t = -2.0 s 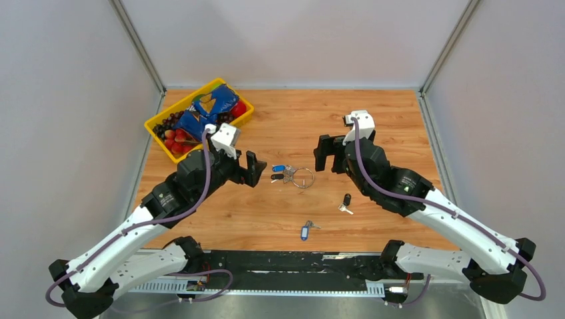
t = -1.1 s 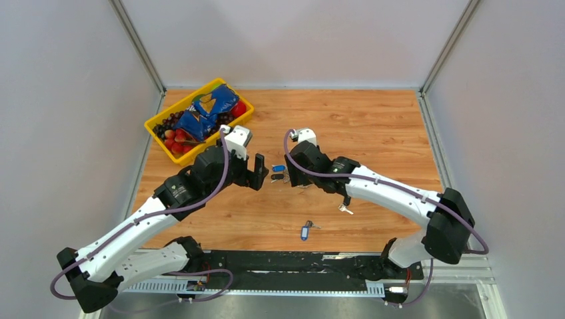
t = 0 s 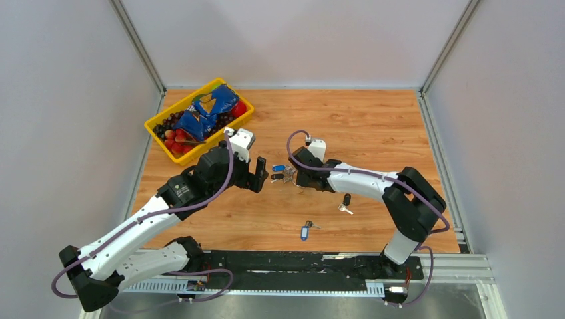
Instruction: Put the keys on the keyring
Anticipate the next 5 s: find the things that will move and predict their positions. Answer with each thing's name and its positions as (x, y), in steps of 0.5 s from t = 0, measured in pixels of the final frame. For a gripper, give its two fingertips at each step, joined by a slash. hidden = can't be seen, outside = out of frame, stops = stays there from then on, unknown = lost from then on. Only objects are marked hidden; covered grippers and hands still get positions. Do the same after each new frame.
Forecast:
large metal keyring with keys: (295, 176) (295, 176) (295, 176) (298, 178) (299, 177) (300, 171) (288, 169) (272, 166) (268, 170) (268, 173) (269, 175)
robot's left gripper: (243, 162)/(266, 173) (243, 162)/(266, 173) (243, 162)/(266, 173) (243, 162)/(266, 173) (245, 163)/(268, 175) (258, 154)/(278, 168) (265, 145)/(283, 163) (267, 139)/(285, 160) (269, 142)/(283, 157) (277, 150)/(277, 150) (277, 155)/(277, 155)
robot's right gripper: (301, 179)/(308, 179) (301, 178)/(307, 178) (303, 178)/(304, 178) (304, 173)/(304, 173) (307, 158)/(308, 158) (303, 143)/(304, 143) (288, 133)/(289, 133) (273, 137)/(273, 137) (264, 141)/(264, 141) (265, 141)/(265, 141) (273, 143)/(282, 139)

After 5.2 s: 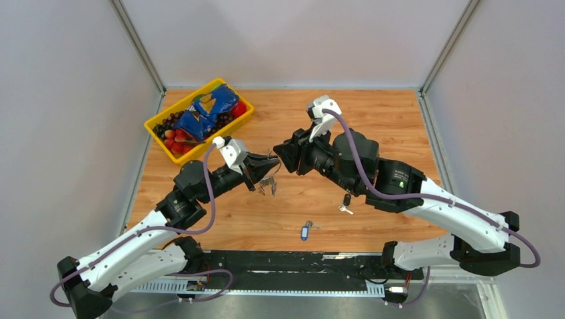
large metal keyring with keys: (269, 175) (265, 181) (261, 185) (258, 186) (258, 185) (258, 186) (258, 186) (258, 186) (268, 184) (265, 184) (262, 182)
robot's left gripper: (278, 159)/(278, 159) (276, 169)/(276, 169) (271, 174)/(271, 174) (269, 174)/(269, 174) (269, 173)/(269, 173) (269, 173)/(269, 173) (269, 174)/(269, 174) (269, 174)/(269, 174) (266, 166)/(272, 178) (261, 160)/(266, 169) (264, 161)/(268, 169)
robot's right gripper: (275, 148)/(284, 143) (270, 163)/(277, 158) (270, 161)/(276, 158) (267, 162)/(273, 160) (265, 163)/(271, 160) (261, 164)/(265, 162) (262, 163)/(264, 162) stops

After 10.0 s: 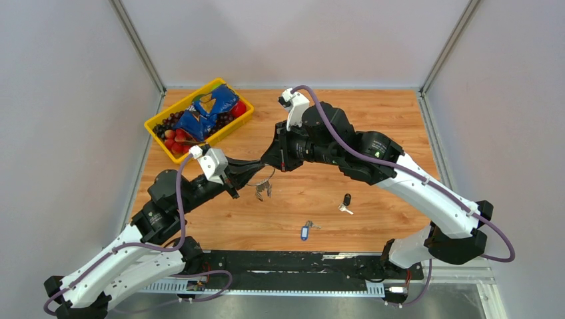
robot's right gripper: (263, 157)/(264, 157) (264, 156)/(264, 156) (265, 155)/(265, 155) (265, 154)/(265, 154) (265, 153)/(265, 153) (265, 152)/(265, 152) (265, 152)/(265, 152) (265, 152)/(265, 152) (265, 151)/(266, 151) (265, 151)/(266, 151) (283, 144)/(294, 139)

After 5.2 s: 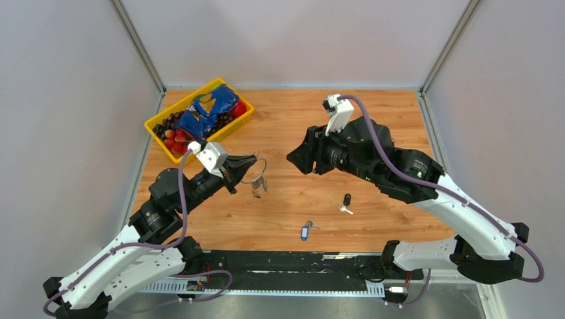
large metal keyring with keys: (255, 175) (250, 173) (247, 173) (243, 176) (240, 178) (238, 180) stops
robot's left gripper: (256, 157)/(256, 157) (251, 154)/(251, 154) (248, 155)/(248, 155) (245, 159)/(245, 159) (240, 160)/(240, 160) (238, 162)/(238, 162) (239, 163)/(239, 163) stops
robot's right gripper: (289, 155)/(301, 151) (310, 201)/(323, 199) (310, 224)/(321, 223) (306, 219)/(315, 216) (300, 214)/(308, 199) (313, 225)/(309, 209) (317, 229)/(313, 218) (313, 227)/(309, 219) (309, 225)/(306, 218) stops

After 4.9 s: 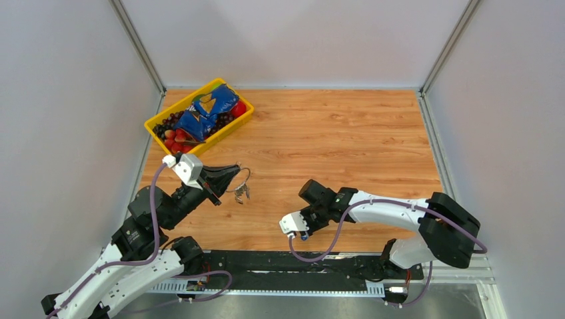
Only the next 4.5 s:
large metal keyring with keys: (238, 184) (239, 185) (239, 185) (240, 186) (247, 186) (253, 189) (256, 196) (255, 201) (252, 201) (247, 198)
key with blue tag: (307, 230) (302, 224) (296, 218) (289, 211) (272, 203) (261, 200) (265, 204) (268, 207) (262, 205) (255, 198)
robot's left gripper: (239, 166)/(239, 166) (239, 167)/(239, 167) (239, 167)/(239, 167) (240, 169)/(240, 169) (247, 168)/(247, 168) (254, 173)/(254, 173) (256, 179)/(256, 179) (255, 187)/(255, 187) (251, 189)/(251, 189) (243, 184)/(243, 184)
robot's right gripper: (308, 226)/(306, 222) (305, 224)/(305, 224) (301, 221)/(301, 221) (291, 210)/(291, 210) (272, 195)/(272, 195) (261, 193)/(261, 193) (264, 196)/(264, 196) (268, 197)/(268, 197) (265, 194)/(265, 194) (256, 188)/(256, 188)

